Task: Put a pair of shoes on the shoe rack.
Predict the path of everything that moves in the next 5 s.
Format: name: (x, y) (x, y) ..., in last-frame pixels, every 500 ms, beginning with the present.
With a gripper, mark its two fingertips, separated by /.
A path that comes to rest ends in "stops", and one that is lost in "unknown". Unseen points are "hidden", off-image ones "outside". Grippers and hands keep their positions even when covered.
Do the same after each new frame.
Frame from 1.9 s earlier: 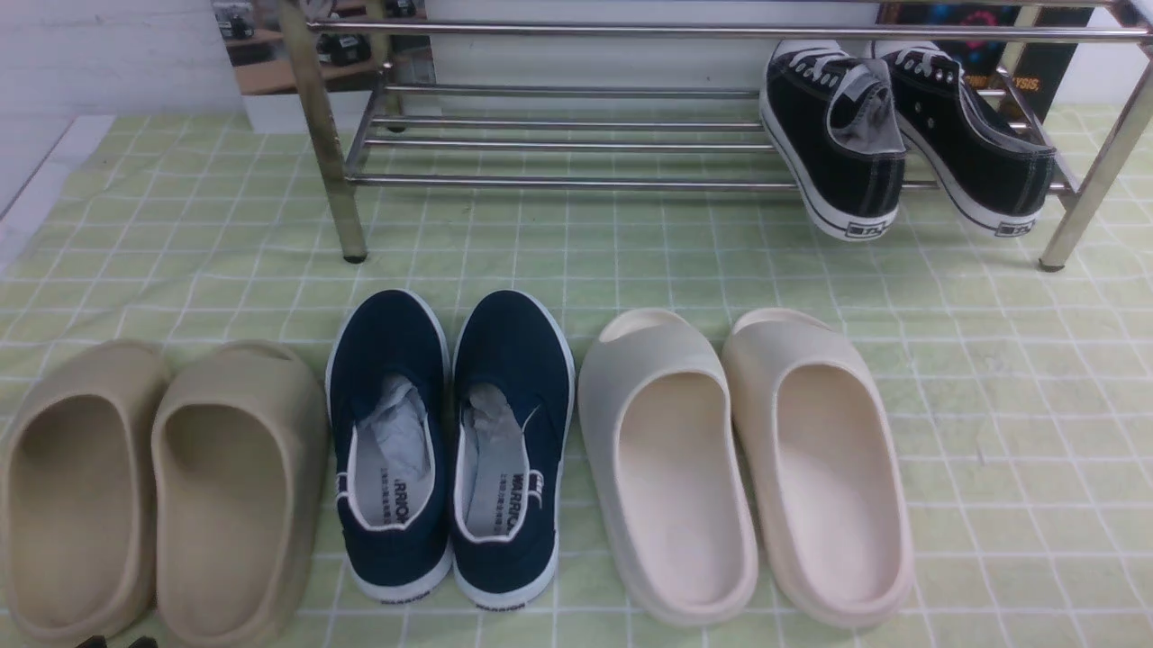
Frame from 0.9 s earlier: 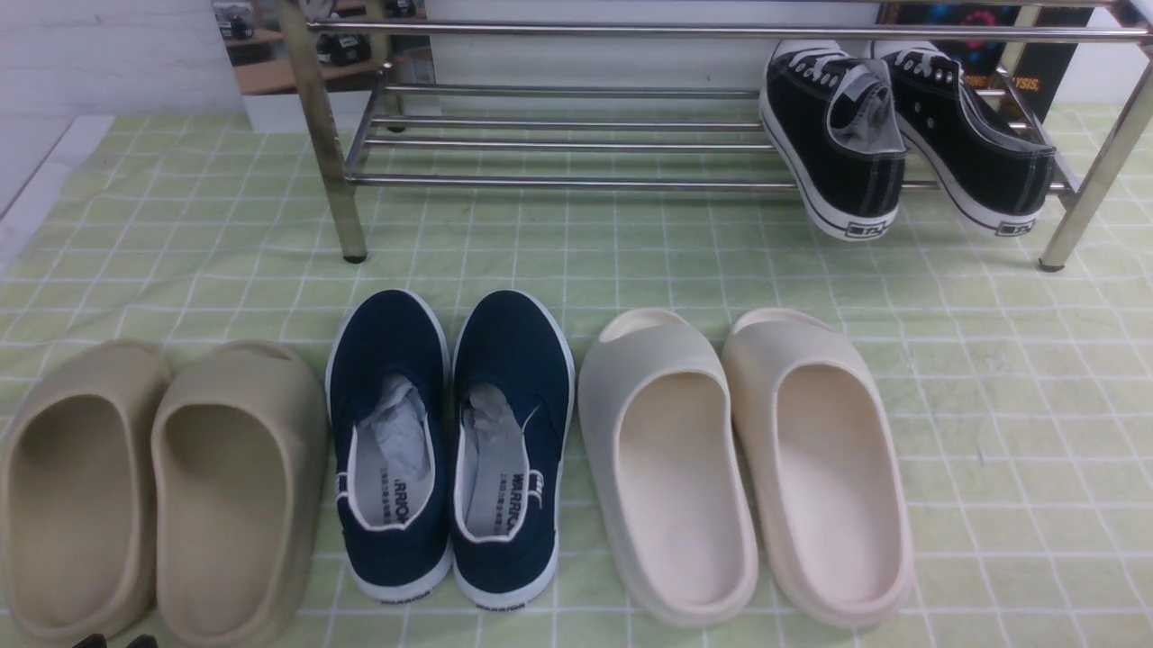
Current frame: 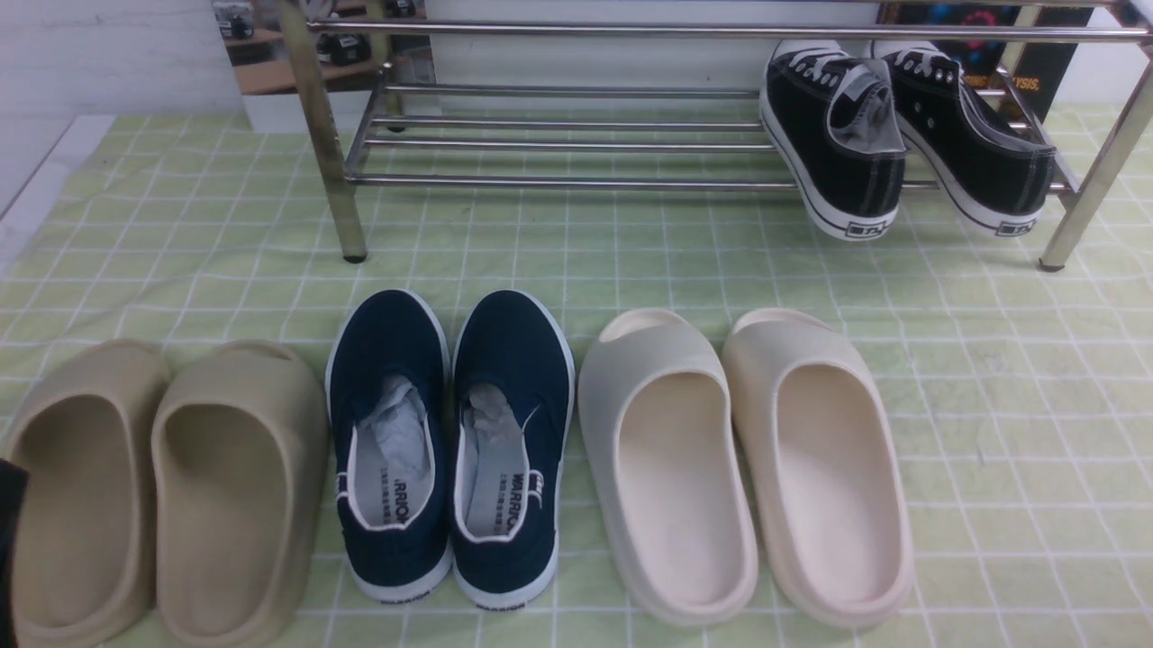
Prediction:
navy slip-on shoe: (389, 445) (389, 445) (389, 445) (390, 445) (410, 385) (457, 235) (486, 164) (502, 146) (515, 131) stops
navy slip-on shoe: (510, 446) (510, 446) (510, 446) (510, 446) (509, 446) (508, 445) (508, 445) (508, 445) (508, 445) (508, 445) (573, 267)
robot's left gripper: outside outside (93, 358)/(138, 337) (326, 481)/(366, 469) (359, 491)/(363, 489) (395, 237)/(400, 236) (492, 126)/(496, 125) (425, 100)/(487, 93) (444, 354)/(523, 350) (447, 506)/(517, 499) (528, 317)/(530, 316)

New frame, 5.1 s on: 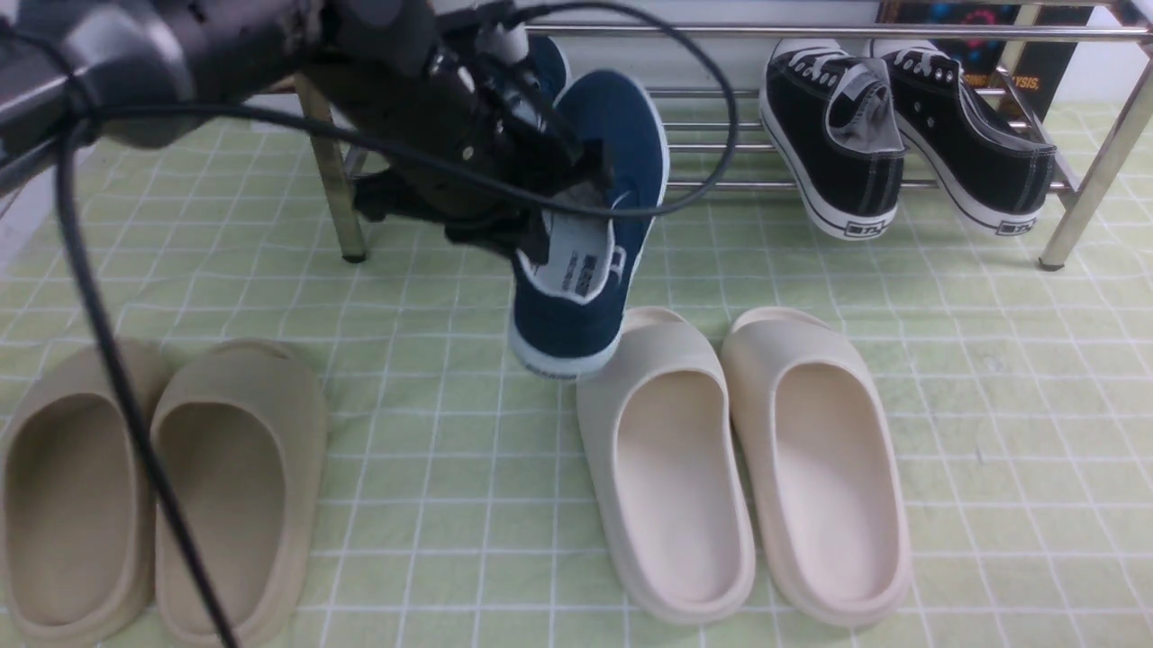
navy slip-on shoe: (589, 223) (640, 139) stops
robot's left gripper: (557, 247)/(559, 247) (630, 154)/(632, 154) (632, 127)/(640, 126) (576, 13)/(621, 12) outside (188, 434)/(188, 434) (215, 559)/(215, 559) (138, 551)/(138, 551) outside stops

